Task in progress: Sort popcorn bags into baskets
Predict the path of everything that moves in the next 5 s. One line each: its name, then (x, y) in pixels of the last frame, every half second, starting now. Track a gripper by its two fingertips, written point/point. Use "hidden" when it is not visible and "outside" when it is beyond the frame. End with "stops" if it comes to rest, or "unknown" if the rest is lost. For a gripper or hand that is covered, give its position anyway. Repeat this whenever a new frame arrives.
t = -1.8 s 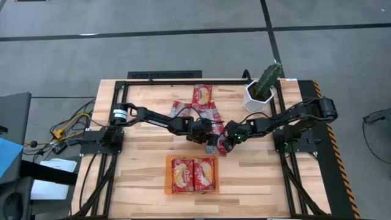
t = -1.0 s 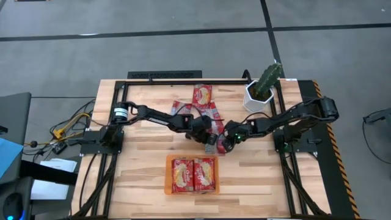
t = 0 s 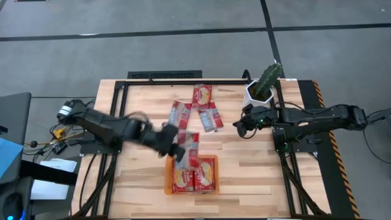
red popcorn bag: (188, 151) (184, 165) (183, 174) stops
robot's left gripper: (182, 151)/(182, 151) (176, 168)/(176, 168) (179, 176)/(179, 176) (178, 171)/(182, 174) (161, 120)/(168, 121) (163, 112)/(169, 112) (167, 114)/(172, 114) (173, 115)/(178, 115) (175, 116)/(179, 117) stops
robot's right gripper: (232, 124)/(233, 124) (232, 125)/(232, 124) (232, 125)/(233, 125) (232, 125)/(233, 125) (225, 123)/(226, 123) (202, 123)/(203, 123) (191, 121)/(192, 120) (188, 120)/(189, 120) (186, 118)/(186, 117) (192, 118)/(192, 118) (189, 120)/(189, 120)

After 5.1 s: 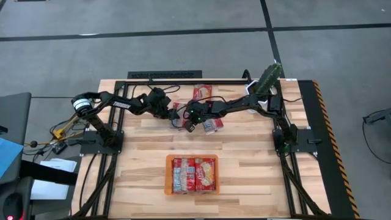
red popcorn bag: (181, 116) (181, 114) (183, 111) (186, 117) (193, 139) (201, 160) (204, 171) (203, 173) stops
robot's left gripper: (176, 117)/(180, 118) (178, 117)/(179, 117) (182, 116)/(182, 116) (182, 114)/(182, 114) (186, 140)/(186, 140) (201, 162)/(201, 162) (201, 170)/(202, 170) (198, 174)/(201, 175) (198, 175)/(202, 176) (198, 162)/(201, 162) (196, 113)/(201, 113)
robot's right gripper: (189, 120)/(189, 120) (189, 120)/(190, 120) (197, 106)/(198, 106) (224, 97)/(224, 96) (242, 93)/(242, 92) (241, 92)/(242, 92) (241, 93)/(241, 92) (241, 93)/(241, 92) (241, 93)/(241, 92) (240, 94)/(240, 93) (231, 105)/(232, 104)

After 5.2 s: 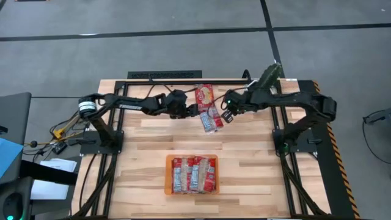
red popcorn bag: (210, 117) (211, 118) (211, 120) (210, 123) (210, 126) (203, 135) (187, 154) (182, 166) (184, 173) stops
robot's left gripper: (193, 114)/(200, 113) (193, 121)/(201, 120) (200, 122)/(207, 120) (202, 123)/(206, 122) (208, 125)/(208, 125) (197, 134)/(197, 134) (175, 157)/(175, 157) (177, 172)/(177, 172) (181, 175)/(182, 175) (176, 176)/(184, 178) (171, 161)/(180, 161)
robot's right gripper: (229, 109)/(230, 109) (223, 119)/(224, 119) (214, 127)/(214, 126) (213, 129)/(213, 129) (220, 118)/(221, 117) (227, 112)/(227, 112) (226, 112)/(227, 112) (227, 113)/(227, 112) (227, 113)/(227, 112) (227, 113)/(227, 112) (227, 108)/(227, 107)

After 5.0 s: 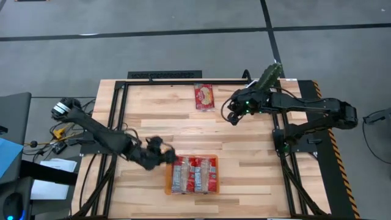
red popcorn bag: (204, 97) (203, 97) (202, 98) (200, 99) (198, 100) (195, 101) (190, 103) (189, 108) (189, 113) (188, 118) (194, 127)
robot's left gripper: (171, 161)/(180, 161) (171, 102)/(178, 101) (177, 98)/(183, 95) (179, 103)/(185, 100) (179, 102)/(185, 99) (180, 104)/(186, 101) (180, 104)/(186, 101) (181, 108)/(184, 107) (187, 108)/(187, 108) (189, 112)/(189, 112) (190, 123)/(190, 123)
robot's right gripper: (227, 108)/(227, 107) (218, 104)/(219, 104) (213, 100)/(213, 99) (198, 110)/(199, 109) (207, 92)/(207, 92) (207, 99)/(207, 99) (201, 107)/(202, 106) (202, 104)/(203, 104) (211, 95)/(211, 95) (227, 89)/(227, 89) (234, 93)/(235, 92)

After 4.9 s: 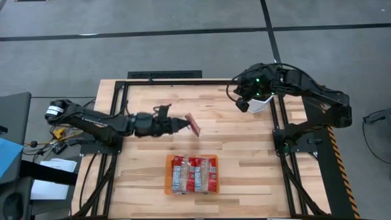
red popcorn bag: (192, 125) (199, 138) (210, 157) (214, 165) (212, 170) (209, 173) (208, 174) stops
robot's left gripper: (191, 121)/(191, 121) (196, 132)/(196, 132) (211, 151)/(211, 151) (216, 165)/(216, 165) (215, 174)/(216, 174) (208, 178)/(212, 178) (205, 183)/(209, 182) (199, 182)/(204, 182) (191, 175)/(197, 175) (190, 175)/(196, 176) (190, 172)/(197, 173)
robot's right gripper: (234, 92)/(234, 91) (234, 101)/(234, 100) (242, 110)/(242, 109) (249, 115)/(249, 114) (252, 121)/(252, 120) (248, 145)/(248, 143) (236, 166)/(236, 166) (227, 180)/(227, 179) (218, 186)/(218, 185) (214, 182)/(214, 181) (213, 178)/(213, 176)

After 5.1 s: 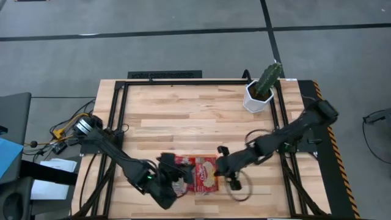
robot's left gripper: (190, 166)/(196, 168) (168, 128)/(173, 136) (160, 132)/(163, 136) (158, 140)/(155, 144) (148, 125)/(144, 131) (152, 124)/(151, 131) (153, 124)/(154, 131) stops
robot's right gripper: (215, 177)/(214, 175) (259, 133)/(259, 132) (274, 117)/(273, 115) (255, 124)/(254, 123) (269, 111)/(268, 109) (252, 127)/(251, 126) (247, 128)/(247, 127) stops

